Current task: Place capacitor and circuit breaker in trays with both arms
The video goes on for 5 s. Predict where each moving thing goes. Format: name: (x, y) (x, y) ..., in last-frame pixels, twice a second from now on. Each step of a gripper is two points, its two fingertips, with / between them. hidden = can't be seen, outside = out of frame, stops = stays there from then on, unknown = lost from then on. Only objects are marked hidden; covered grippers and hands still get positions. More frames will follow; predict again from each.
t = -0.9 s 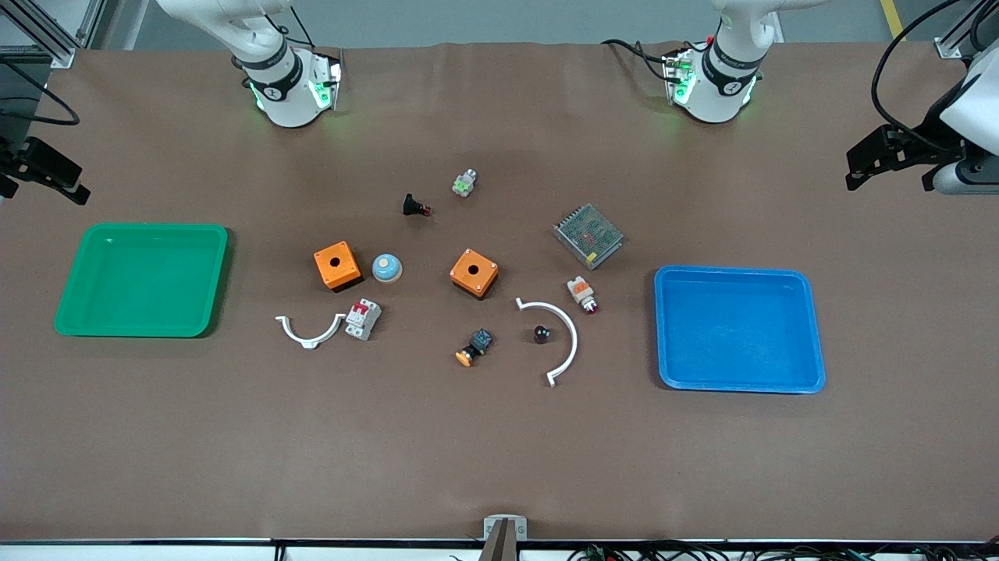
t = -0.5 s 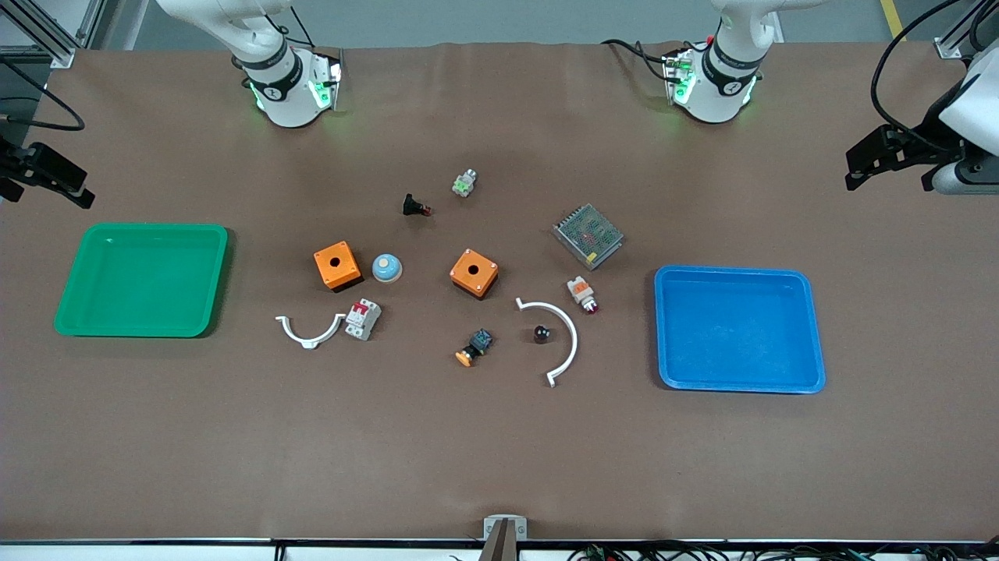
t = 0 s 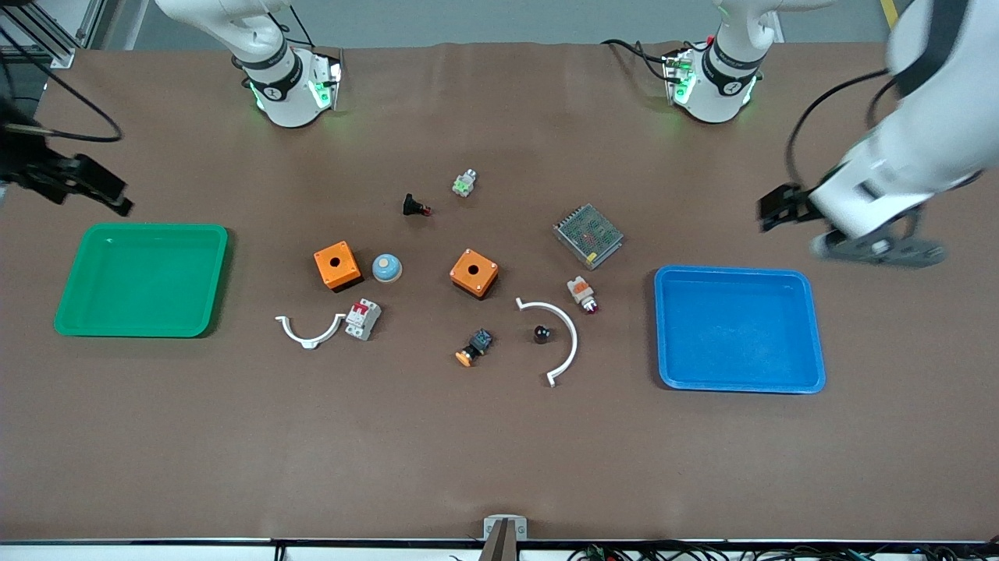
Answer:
white and red circuit breaker: (362, 319) (362, 319) (362, 319) (362, 319) (367, 322) (324, 320) (269, 307) (214, 293) (163, 280) (169, 280) (172, 280)
small black capacitor: (540, 333) (540, 333) (540, 333) hidden hidden hidden hidden hidden hidden hidden (743, 333)
robot's left gripper: (766, 227)/(828, 233) (641, 286)/(694, 294) (567, 294)/(616, 296) (525, 318)/(560, 316) (527, 332)/(557, 330) (530, 335)/(556, 334) (529, 338)/(553, 336) (533, 338)/(548, 337) (576, 364)/(591, 361) (704, 365)/(721, 363) (738, 349)/(754, 347)
robot's right gripper: (69, 200)/(129, 211) (235, 261)/(285, 279) (312, 313)/(353, 328) (337, 310)/(372, 327) (362, 312)/(376, 320) (315, 309)/(331, 317) (207, 281)/(226, 287) (159, 273)/(177, 275) (152, 273)/(170, 275) (142, 274)/(177, 277) (116, 270)/(163, 273)

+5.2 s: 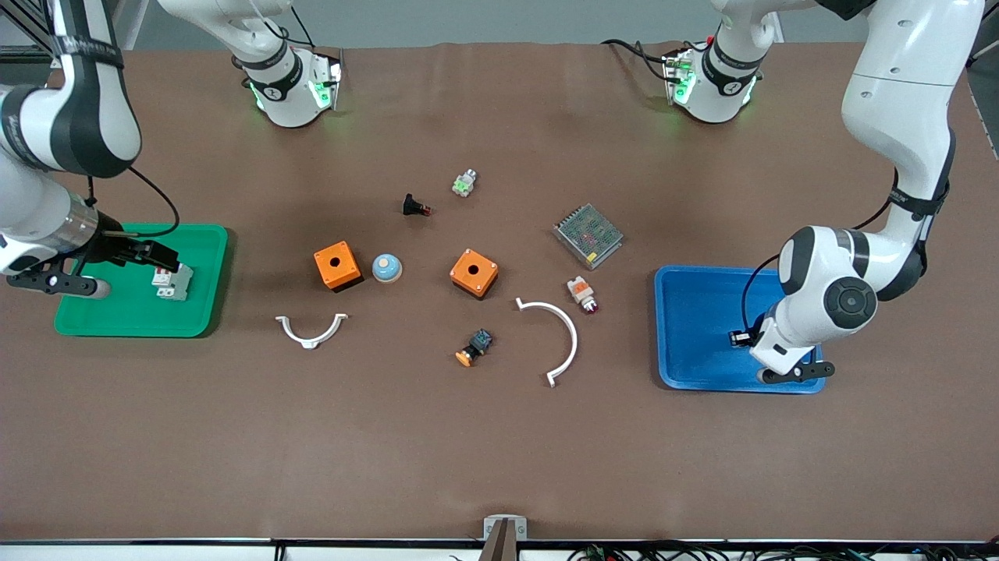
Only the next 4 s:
robot's left gripper: (739, 344)/(755, 341) (741, 346)/(773, 341) (808, 335)/(864, 325) (828, 301)/(893, 290) (833, 281)/(900, 271) (831, 243)/(899, 234) (819, 194)/(885, 188) (839, 178)/(906, 173) (838, 177)/(906, 177)
robot's right gripper: (125, 262)/(174, 268) (109, 234)/(162, 240) (58, 213)/(118, 219) (36, 197)/(102, 203) (25, 193)/(91, 201) (27, 193)/(93, 201) (13, 192)/(79, 202) stops

